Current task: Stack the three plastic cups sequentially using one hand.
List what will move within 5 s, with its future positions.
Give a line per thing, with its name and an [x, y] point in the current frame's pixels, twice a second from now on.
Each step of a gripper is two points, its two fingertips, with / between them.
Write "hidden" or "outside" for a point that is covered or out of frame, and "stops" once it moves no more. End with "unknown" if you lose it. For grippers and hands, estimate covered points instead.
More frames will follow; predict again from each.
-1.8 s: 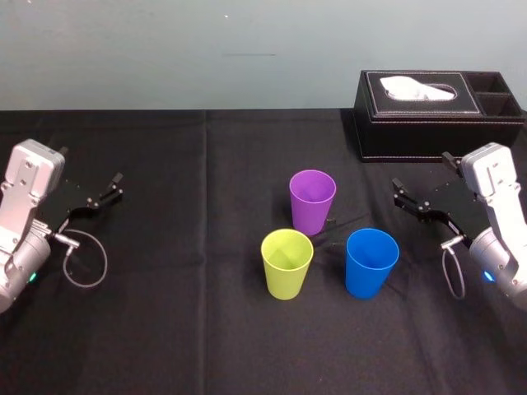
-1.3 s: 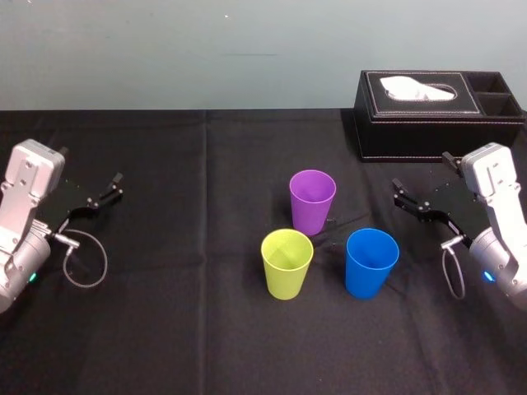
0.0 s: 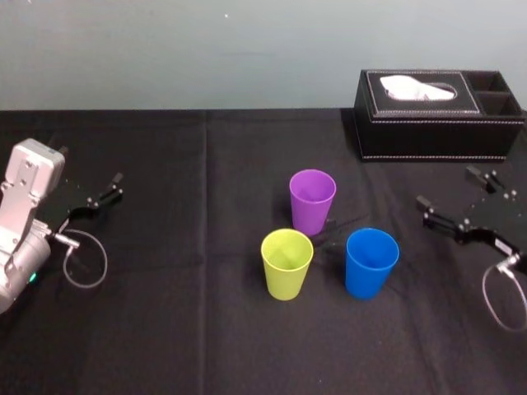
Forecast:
blue plastic cup: [370, 263] [370, 263] [370, 263] [370, 263] [370, 263] [370, 263] [370, 263] [370, 263] [373, 255] [377, 247] [384, 231]
robot's right gripper: [419, 201]/[464, 174] [405, 239]/[444, 205] [396, 275]/[432, 238] [384, 295]/[418, 257] [371, 298]/[404, 260] [361, 285]/[394, 248] [349, 276]/[384, 240] [347, 271]/[382, 236] [351, 267]/[378, 240] [352, 266]/[377, 240] [363, 236]/[392, 209]

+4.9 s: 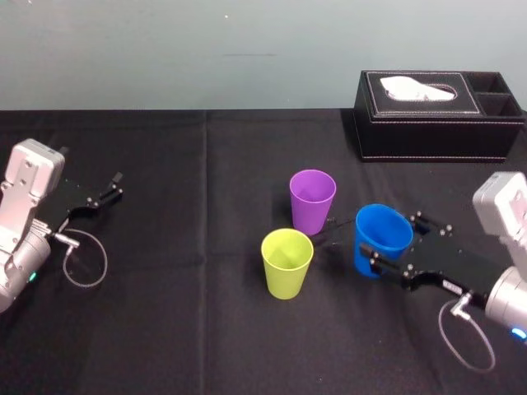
blue plastic cup: [380, 239] [376, 191] [353, 165] [332, 160] [323, 162] [319, 167] [318, 172] [313, 191] [312, 195] stops
robot's right gripper: [361, 245]/[389, 219] [357, 195]/[387, 167] [332, 168]/[362, 141] [312, 165]/[340, 139] [303, 167]/[330, 141] [301, 174]/[327, 148] [300, 178]/[326, 153] [298, 180]/[329, 150] [297, 183]/[332, 148] [307, 184]/[343, 148] [321, 225]/[352, 183]

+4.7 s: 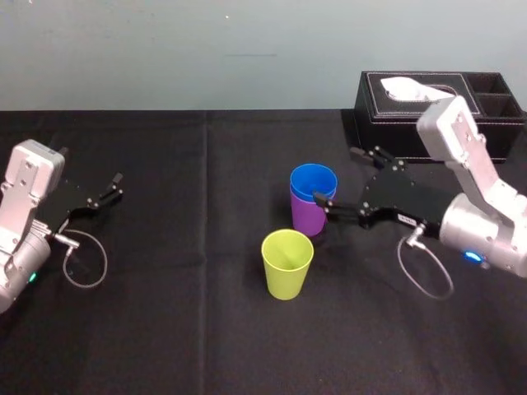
lime green plastic cup: [287, 263] [287, 263] [287, 263] [287, 263] [287, 263] [287, 263] [287, 263] [287, 262] [288, 261] [292, 251] [305, 218]
robot's right gripper: [314, 196]/[349, 157] [321, 249]/[351, 205] [312, 288]/[340, 244] [301, 295]/[327, 252] [291, 286]/[317, 245] [280, 282]/[306, 243] [270, 279]/[296, 239] [272, 276]/[295, 241] [274, 273]/[293, 244] [276, 270]/[295, 240] [289, 236]/[312, 207]

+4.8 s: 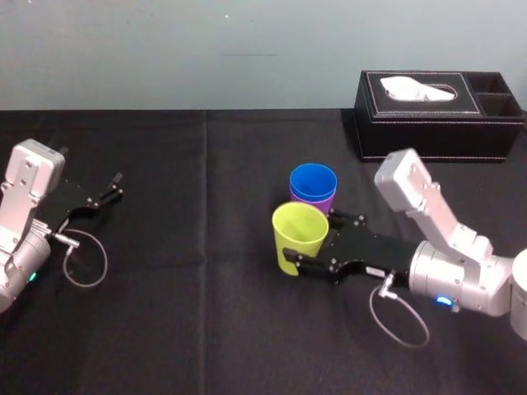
lime green plastic cup: [298, 237] [315, 189] [324, 166] [327, 153] [322, 156] [318, 160] [318, 163] [317, 169] [313, 189] stops
robot's right gripper: [284, 251]/[305, 221] [299, 203]/[324, 173] [309, 169]/[336, 142] [309, 164]/[335, 138] [304, 166]/[330, 142] [302, 173]/[327, 148] [302, 175]/[326, 150] [300, 177]/[329, 148] [299, 180]/[332, 146] [309, 171]/[345, 138] [358, 161]/[398, 133]

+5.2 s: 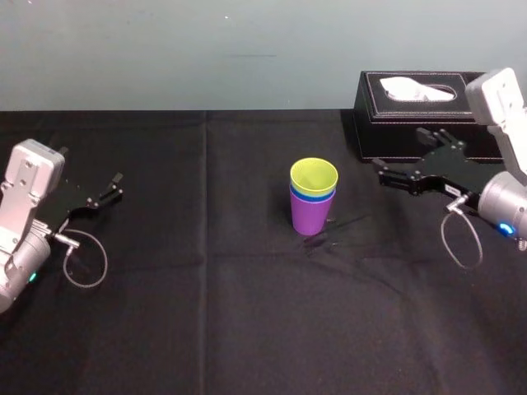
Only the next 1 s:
robot's right gripper: [374, 162]/[416, 136] [397, 176]/[439, 153] [398, 178]/[440, 155]

